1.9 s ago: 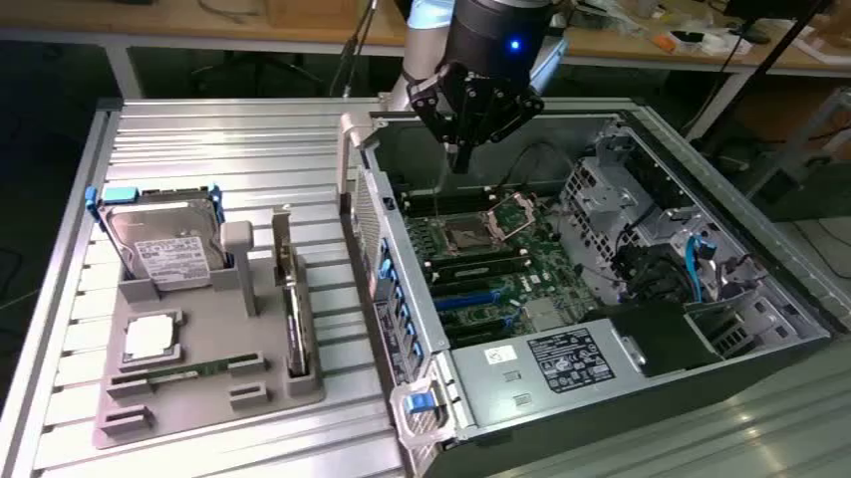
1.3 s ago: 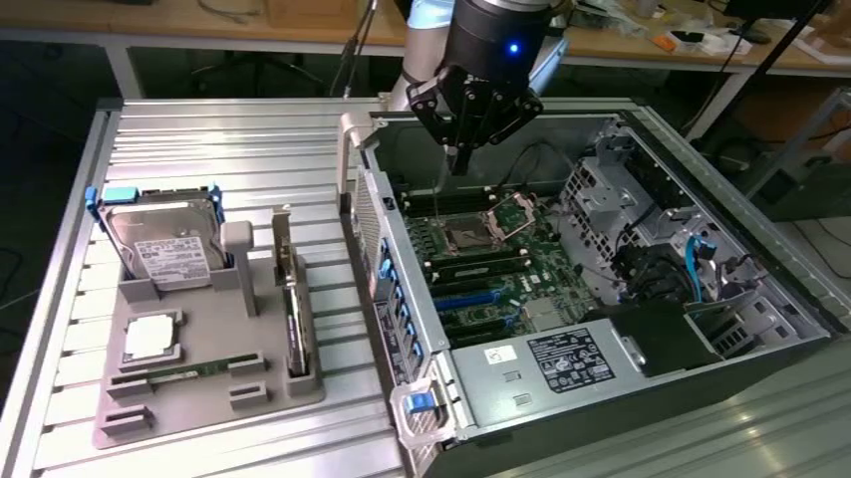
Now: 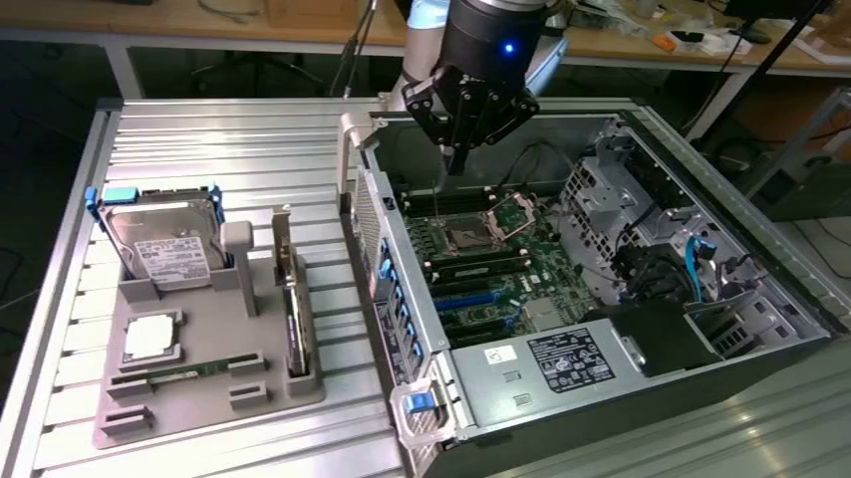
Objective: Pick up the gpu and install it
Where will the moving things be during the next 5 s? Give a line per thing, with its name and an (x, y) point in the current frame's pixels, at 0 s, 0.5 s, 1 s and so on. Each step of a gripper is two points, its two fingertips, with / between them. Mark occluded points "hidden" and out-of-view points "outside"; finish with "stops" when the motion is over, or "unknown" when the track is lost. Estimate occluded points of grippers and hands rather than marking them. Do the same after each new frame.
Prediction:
gripper: (452, 168)/(452, 168) (447, 168)/(447, 168) (443, 169)/(442, 169) (437, 169)/(436, 169) (433, 169)/(432, 169) (428, 169)/(428, 169) (425, 170)/(424, 170) (424, 170)/(424, 170) (424, 170)/(424, 170) (424, 170)/(424, 170) (411, 171)/(410, 171)

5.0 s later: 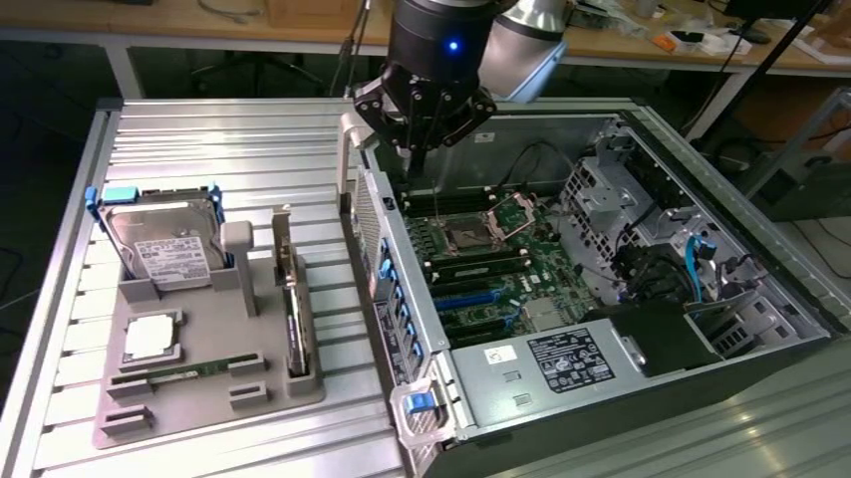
gripper: (411, 171)/(410, 171) (400, 174)/(400, 174) (394, 178)/(393, 178) (386, 183)/(386, 183) (379, 187)/(378, 187) (375, 191)/(374, 191) (374, 197)/(374, 197) (374, 204)/(373, 204) (373, 211)/(373, 211) (373, 219)/(372, 219) (371, 227)/(371, 227)

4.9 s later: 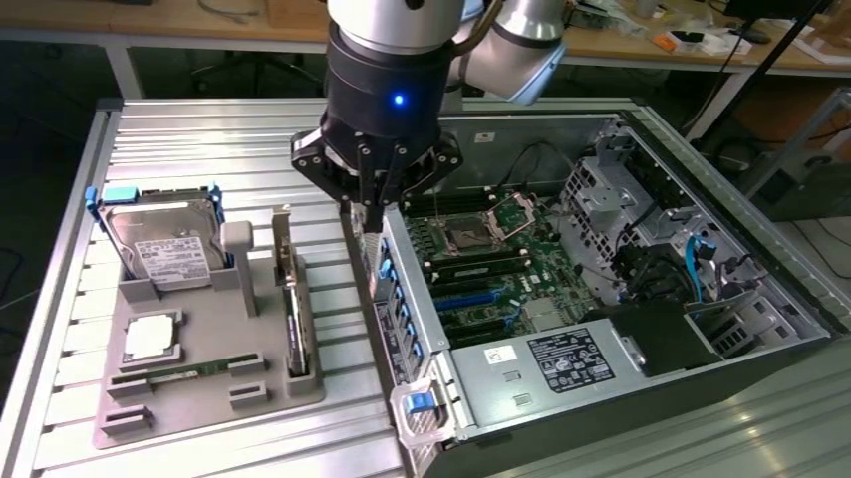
gripper: (372, 226)/(371, 226) (370, 233)/(369, 233) (367, 241)/(367, 241) (365, 249)/(364, 249) (361, 256)/(361, 257) (346, 260)/(345, 260) (322, 263)/(322, 263) (309, 265)/(308, 265) stops

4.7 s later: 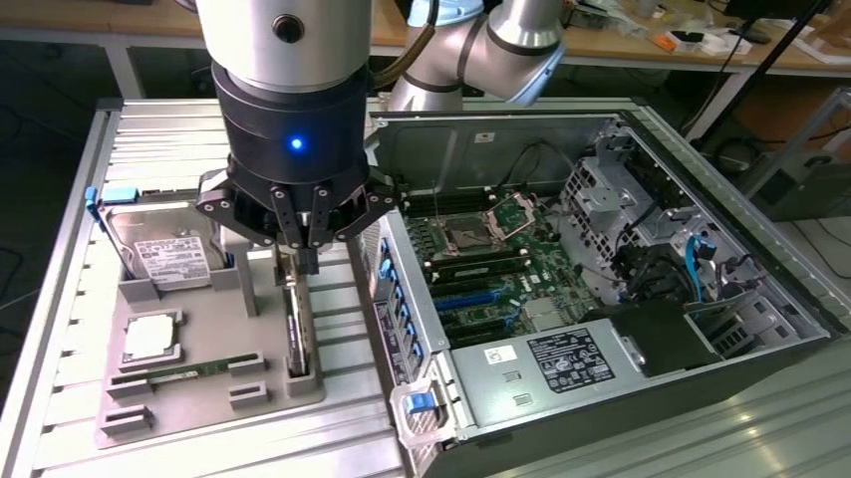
gripper: (308, 265)/(308, 265) (314, 265)/(302, 265) (330, 262)/(285, 266) (340, 260)/(275, 265) (340, 260)/(275, 265) (340, 261)/(275, 266) (339, 262)/(275, 267) stops

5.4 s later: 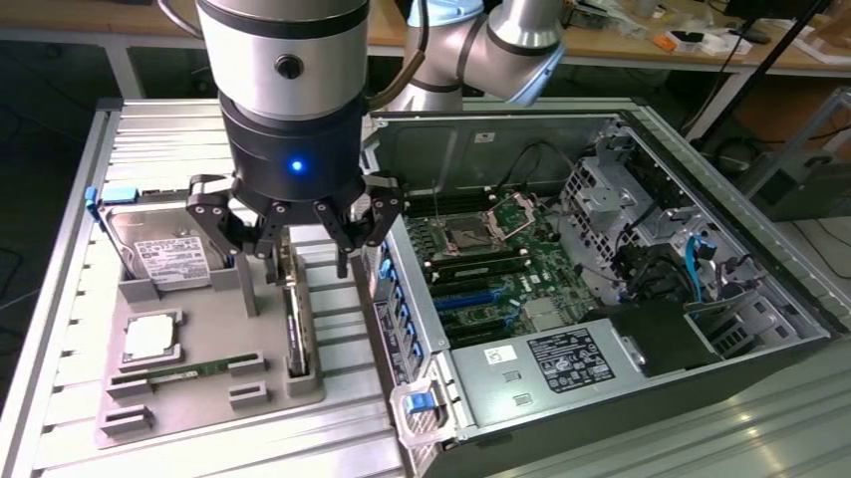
gripper: (338, 269)/(276, 274) (338, 270)/(276, 275) (338, 271)/(276, 276) (338, 273)/(277, 278) (337, 278)/(277, 283) (336, 283)/(276, 288) (335, 289)/(277, 294) (335, 291)/(277, 296) (335, 293)/(277, 299) stops

